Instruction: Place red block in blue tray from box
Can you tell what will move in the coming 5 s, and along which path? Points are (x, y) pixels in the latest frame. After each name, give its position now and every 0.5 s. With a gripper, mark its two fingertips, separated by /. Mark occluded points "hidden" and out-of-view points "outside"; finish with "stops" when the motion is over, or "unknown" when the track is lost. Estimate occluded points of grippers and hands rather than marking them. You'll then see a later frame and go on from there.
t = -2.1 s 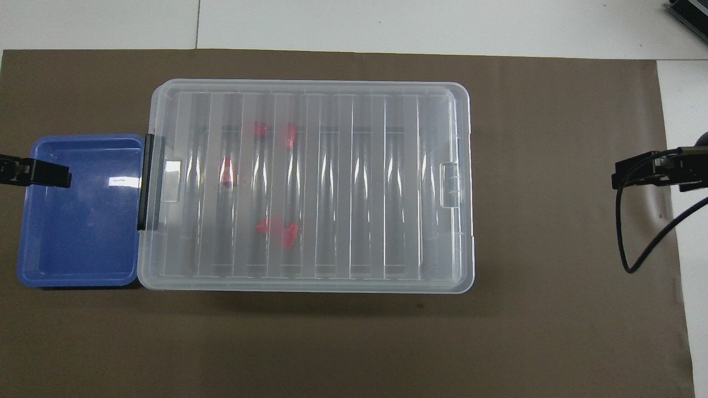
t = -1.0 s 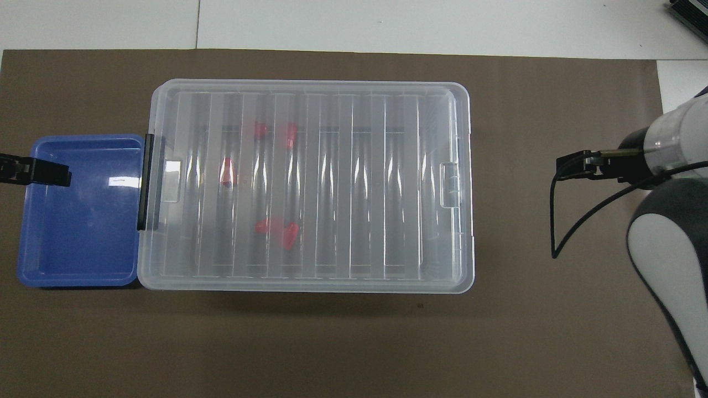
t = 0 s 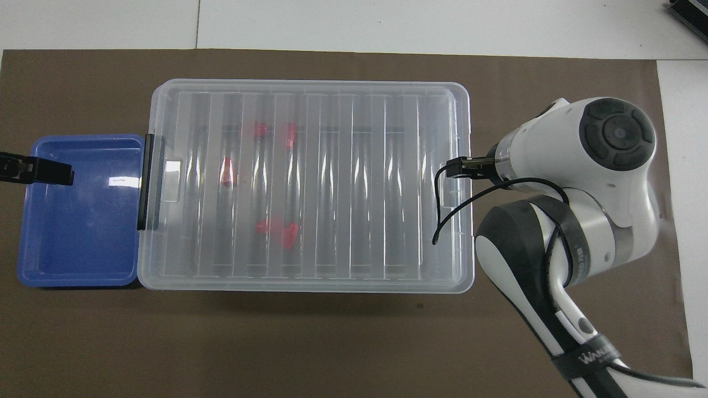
clear ribbed plastic lid: (310, 186) (310, 186) (324, 185) (359, 185) (398, 186) (423, 187) (436, 188) stops
robot's left gripper: (65, 176)/(1, 171) (69, 176)/(5, 171) (93, 167)/(29, 167) (127, 159)/(66, 169) (173, 164)/(117, 176) (206, 163)/(156, 175) (240, 166)/(196, 177) (248, 173)/(207, 182) (249, 172)/(209, 177) (250, 169)/(211, 173) (244, 170)/(222, 173)
robot's right gripper: (505, 173)/(458, 172) (503, 173)/(457, 172) (521, 171)/(475, 168) (554, 165)/(508, 164) (591, 167)/(546, 169) (613, 171)/(568, 174) (627, 171)/(582, 175) (631, 170)/(585, 175) (634, 180)/(583, 181) (625, 183)/(570, 182) (664, 177)/(603, 175)

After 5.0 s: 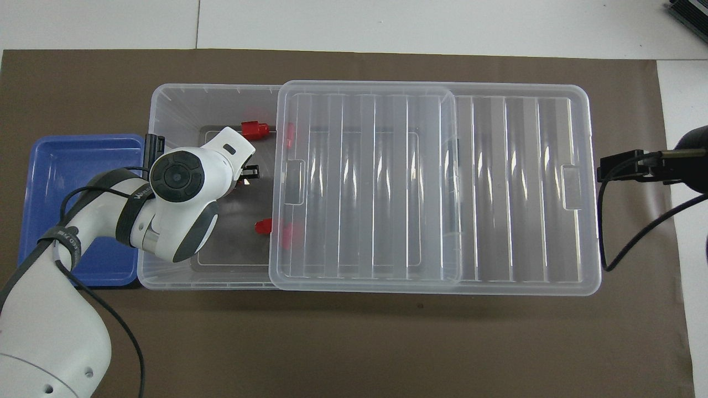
clear ribbed plastic lid: (435, 187) (435, 187) (435, 187) (435, 187) (435, 187) (435, 187) (435, 187) (429, 187) (406, 187) (368, 187) (335, 186)
red block: hidden (230, 173) (212, 172) (153, 175) (28, 173) (40, 183) (65, 196) (86, 205) (101, 205) (113, 200) (113, 201)
robot's left gripper: (244, 171)/(222, 173) (237, 173)/(222, 174) (217, 168)/(201, 170) (174, 172)/(154, 174) (40, 178)/(18, 176) (45, 186)/(26, 183) (68, 204)/(51, 202) (93, 209)/(77, 208) (105, 207)/(90, 207) (118, 202)/(103, 202) (118, 203)/(103, 202)
robot's right gripper: (665, 177)/(603, 175) (675, 185)/(612, 182) (681, 185)/(617, 182) (686, 186)/(623, 181) (674, 169)/(626, 165) (635, 157)/(634, 157) (615, 166)/(615, 166) (602, 165)/(601, 165) (569, 165)/(568, 165) (528, 169)/(528, 169) (497, 176)/(496, 176)

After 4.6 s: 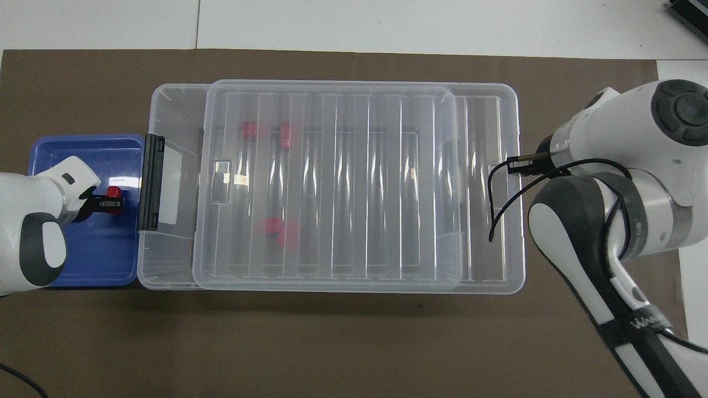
clear ribbed plastic lid: (361, 187) (328, 186) (314, 186) stops
robot's left gripper: (119, 202)/(104, 202) (118, 203)/(103, 202) (127, 204)/(87, 200) (102, 189)/(59, 184) (83, 180)/(35, 172) (71, 175)/(18, 165) (70, 182)/(9, 167) (88, 182)/(28, 168) (85, 184)/(26, 171) (92, 186)/(34, 173) (98, 186)/(41, 173)
robot's right gripper: (523, 170)/(522, 170) (492, 177)/(491, 177) (478, 181)/(478, 181) (477, 181)/(477, 181) (476, 182)/(476, 182) (477, 181)/(477, 181) (532, 174)/(531, 174) (600, 174)/(565, 171) (655, 183)/(595, 177) (658, 191)/(598, 184) (658, 191)/(597, 184)

